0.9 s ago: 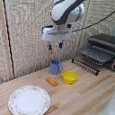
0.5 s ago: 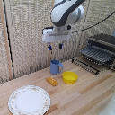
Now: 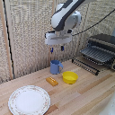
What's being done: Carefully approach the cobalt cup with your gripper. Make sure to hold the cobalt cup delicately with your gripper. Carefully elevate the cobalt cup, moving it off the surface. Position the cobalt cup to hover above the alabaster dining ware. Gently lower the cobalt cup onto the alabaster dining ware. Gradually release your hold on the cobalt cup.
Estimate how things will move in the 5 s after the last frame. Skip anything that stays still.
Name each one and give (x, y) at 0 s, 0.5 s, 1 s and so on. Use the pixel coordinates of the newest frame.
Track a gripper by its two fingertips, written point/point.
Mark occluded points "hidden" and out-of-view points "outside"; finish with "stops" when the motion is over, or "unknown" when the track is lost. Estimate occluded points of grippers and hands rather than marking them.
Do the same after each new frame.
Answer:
blue cup with handle: (56, 67) (56, 67) (56, 67) (56, 67) (56, 67) (56, 67) (57, 63) (57, 52) (57, 43) (51, 44) (42, 55)
gripper: (62, 50)/(53, 52) (65, 55)/(57, 57) (65, 58)/(58, 60) (66, 63)/(58, 65) (65, 66)/(59, 68) (62, 66)/(60, 67) (61, 63)/(61, 63) (62, 51)/(62, 51) (61, 42)/(61, 42) (57, 42)/(56, 42) (49, 47)/(48, 47)

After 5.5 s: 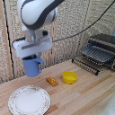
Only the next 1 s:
blue cup with handle: (32, 66) (30, 76) (29, 87)
gripper: (39, 61)/(39, 61) (34, 74)/(34, 74) (33, 85)/(33, 85)

